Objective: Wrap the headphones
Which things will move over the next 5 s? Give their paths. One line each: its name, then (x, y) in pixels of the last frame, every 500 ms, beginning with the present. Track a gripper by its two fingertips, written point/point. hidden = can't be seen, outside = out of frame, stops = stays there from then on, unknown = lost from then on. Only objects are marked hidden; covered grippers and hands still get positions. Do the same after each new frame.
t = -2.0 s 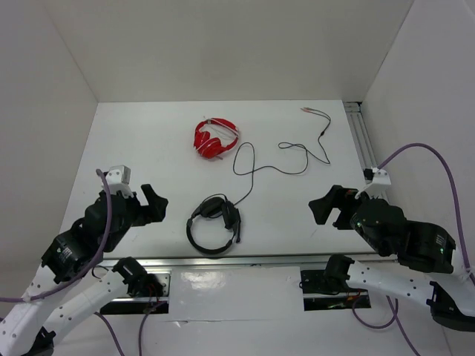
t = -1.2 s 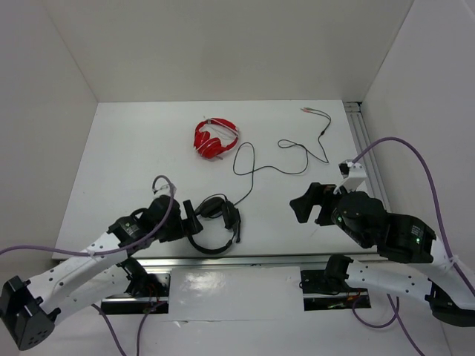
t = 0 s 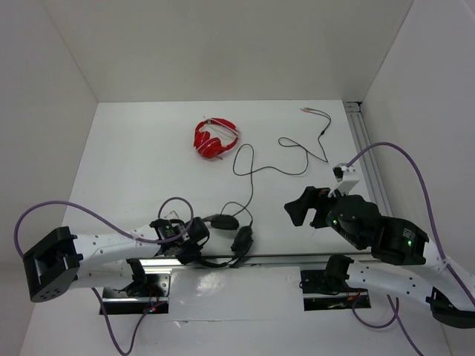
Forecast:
black headphones with cable: (220, 240) (207, 154) (190, 128) (184, 142) (182, 151) (183, 154) (169, 145) (166, 145) (191, 169) (201, 177) (213, 189)
robot's left gripper: (196, 254)/(197, 254) (182, 174)/(183, 174) (157, 131)/(158, 131) (153, 146)/(155, 145) (154, 153)/(155, 153) (159, 159)/(160, 159) (158, 175)/(159, 174) (144, 168)/(145, 166) (160, 178)/(161, 177) (170, 180)/(172, 180) (183, 189)/(185, 189)
robot's right gripper: (283, 204)/(309, 201) (283, 205)/(308, 202) (259, 199)/(283, 189) (231, 198)/(251, 178) (238, 172)/(255, 159) (232, 163)/(232, 163) (213, 185)/(213, 185) (194, 214)/(194, 214) (201, 187)/(201, 187) (220, 173)/(221, 172) (241, 146)/(245, 144)

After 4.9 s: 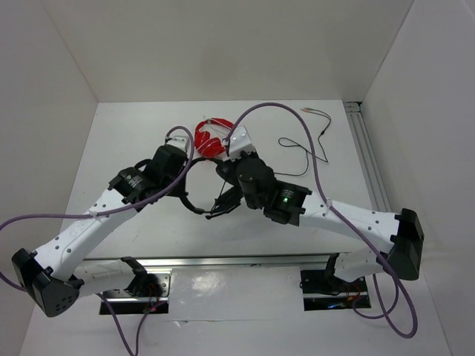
black headphones with cable: (212, 187) (221, 205) (209, 190) (202, 174) (196, 162) (191, 154) (180, 148) (172, 104) (187, 152) (215, 181) (224, 176)
robot's left gripper: (182, 186)/(184, 186) (190, 198)/(192, 198) (176, 181)/(178, 182) (166, 167)/(168, 168) (159, 158)/(161, 158) (158, 156)/(160, 156) (147, 152)/(149, 152) (138, 120)/(140, 120) (152, 161)/(154, 160) (184, 176)/(186, 177) (196, 171)/(197, 171)
robot's right gripper: (240, 149)/(243, 147) (238, 140)/(241, 139) (213, 166)/(219, 160) (247, 155)/(264, 148) (233, 178)/(245, 166) (227, 180)/(240, 170) (230, 172)/(230, 171) (219, 208)/(219, 208) (211, 214)/(211, 214) (246, 136)/(246, 136) (256, 118)/(256, 118)

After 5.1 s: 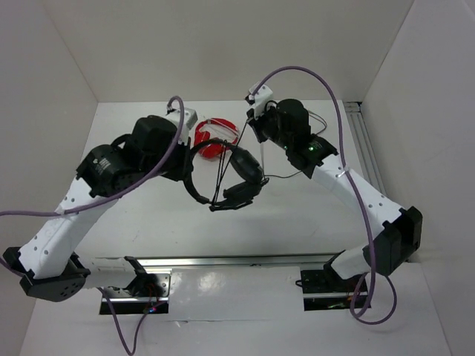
black headphones with cable: (224, 174) (211, 168) (197, 150) (182, 117) (193, 151) (212, 181) (227, 191) (206, 175) (192, 147) (174, 114) (164, 137)
robot's left gripper: (191, 167)/(193, 167) (176, 160)/(178, 161) (159, 148)/(161, 148) (151, 119)/(153, 118) (146, 163)/(148, 163) (180, 175)/(182, 176) (199, 182)/(201, 183) (166, 171)/(168, 172) (158, 156)/(160, 156) (136, 118)/(138, 117) (129, 150)/(131, 149)
robot's right gripper: (247, 121)/(249, 119) (220, 185)/(224, 182) (223, 185)/(223, 185) (212, 225)/(212, 225) (215, 228)/(215, 228) (263, 123)/(263, 123) (259, 137)/(259, 137) (204, 169)/(204, 169) (211, 207)/(213, 205) (227, 222)/(227, 222) (198, 250)/(198, 250)

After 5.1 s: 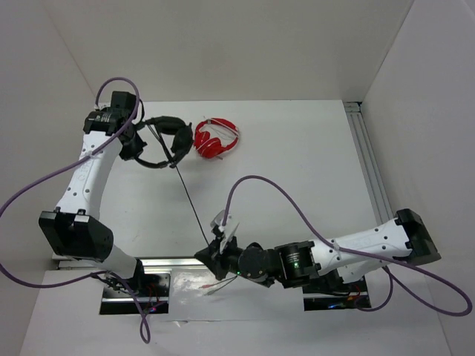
black headphones with cable: (163, 141) (170, 161) (203, 184) (182, 151) (167, 152) (176, 173) (213, 200) (218, 196) (226, 193) (221, 193) (205, 182)
robot's left gripper: (133, 156)/(134, 155) (140, 175)/(142, 174) (175, 179)/(177, 179) (155, 163)/(157, 162) (145, 170)/(146, 169) (145, 180)/(146, 179) (183, 198)/(185, 199) (191, 196)/(192, 197) (191, 185)/(193, 185) (195, 194)/(197, 195) (168, 177)/(170, 177)
robot's right gripper: (195, 254)/(195, 254) (178, 244)/(178, 244) (212, 154)/(212, 154) (205, 222)/(205, 222) (176, 268)/(176, 268) (180, 180)/(180, 180) (204, 137)/(204, 137) (248, 117)/(248, 117) (260, 105)/(260, 105) (244, 120)/(244, 120) (235, 103)/(235, 103)

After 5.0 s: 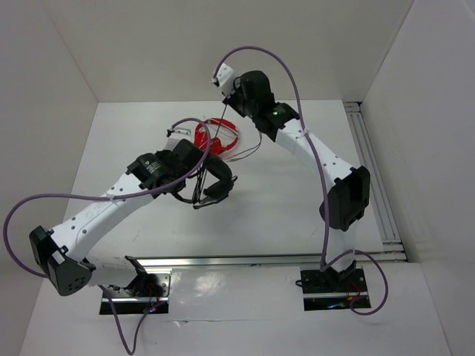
black headphones with cable: (203, 181) (207, 189) (210, 176) (211, 167) (209, 172) (206, 175) (204, 179) (203, 177) (202, 174) (194, 160) (183, 146)
robot's left gripper: (167, 176)/(169, 176) (178, 185)/(179, 185) (174, 170)/(176, 170) (177, 161)/(179, 161) (177, 170)/(179, 170) (174, 173)/(176, 172) (173, 177)/(174, 177) (173, 175)/(175, 175) (170, 173)/(172, 173) (160, 168)/(162, 167) (143, 146)/(144, 145)
robot's right gripper: (236, 97)/(236, 97) (233, 104)/(233, 104) (222, 156)/(222, 156) (207, 188)/(207, 186) (206, 184)/(206, 182) (199, 186)/(200, 185) (192, 177)/(194, 175) (187, 190)/(189, 188) (195, 203)/(197, 201) (207, 205)/(208, 205) (196, 238)/(196, 238)

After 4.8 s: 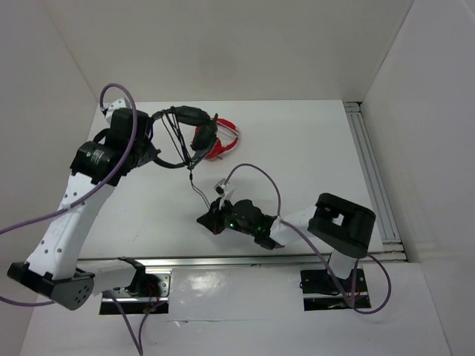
black headphones with cable: (183, 137) (183, 166) (200, 187) (218, 208) (222, 210) (222, 199) (218, 185) (228, 172) (264, 160) (277, 152) (278, 139)
robot's left gripper: (150, 150)/(152, 149) (154, 177)/(156, 176) (173, 188)/(174, 188) (190, 201)/(192, 201) (194, 198)/(195, 198) (199, 190)/(201, 191) (190, 179)/(192, 180) (196, 170)/(198, 170) (241, 156)/(243, 156) (253, 153)/(254, 153) (253, 148)/(254, 147)
robot's right gripper: (198, 219)/(198, 219) (184, 244)/(185, 244) (219, 184)/(219, 184) (240, 173)/(241, 173) (239, 174)/(242, 170) (247, 186)/(261, 176) (263, 185)/(285, 180) (286, 180)/(308, 187) (286, 182)/(308, 188) (281, 191)/(304, 194) (280, 193)/(302, 195)

